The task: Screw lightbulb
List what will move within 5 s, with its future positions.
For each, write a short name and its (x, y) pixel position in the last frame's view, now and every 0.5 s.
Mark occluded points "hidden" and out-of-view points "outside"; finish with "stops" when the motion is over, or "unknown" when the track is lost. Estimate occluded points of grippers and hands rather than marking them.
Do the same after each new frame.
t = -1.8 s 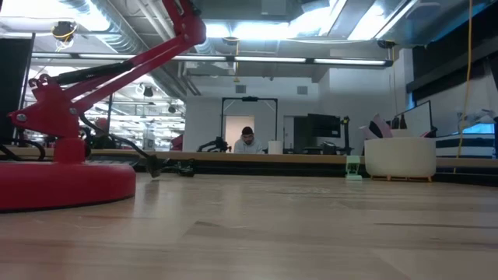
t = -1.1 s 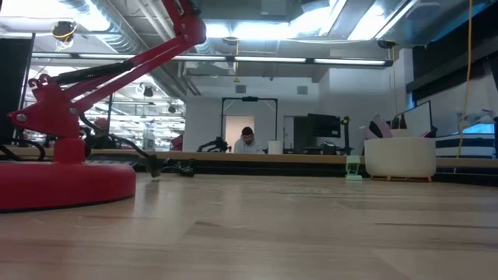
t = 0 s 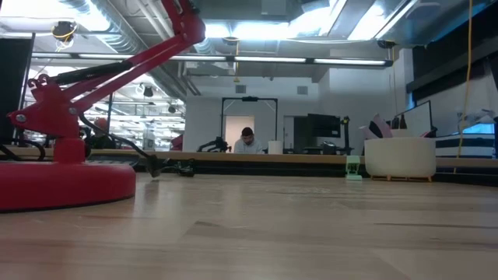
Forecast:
red desk lamp: (79, 108) (72, 107) (68, 106) (68, 106) (69, 106) (68, 106) (59, 101) (43, 95) (39, 95) (41, 96) (46, 98)

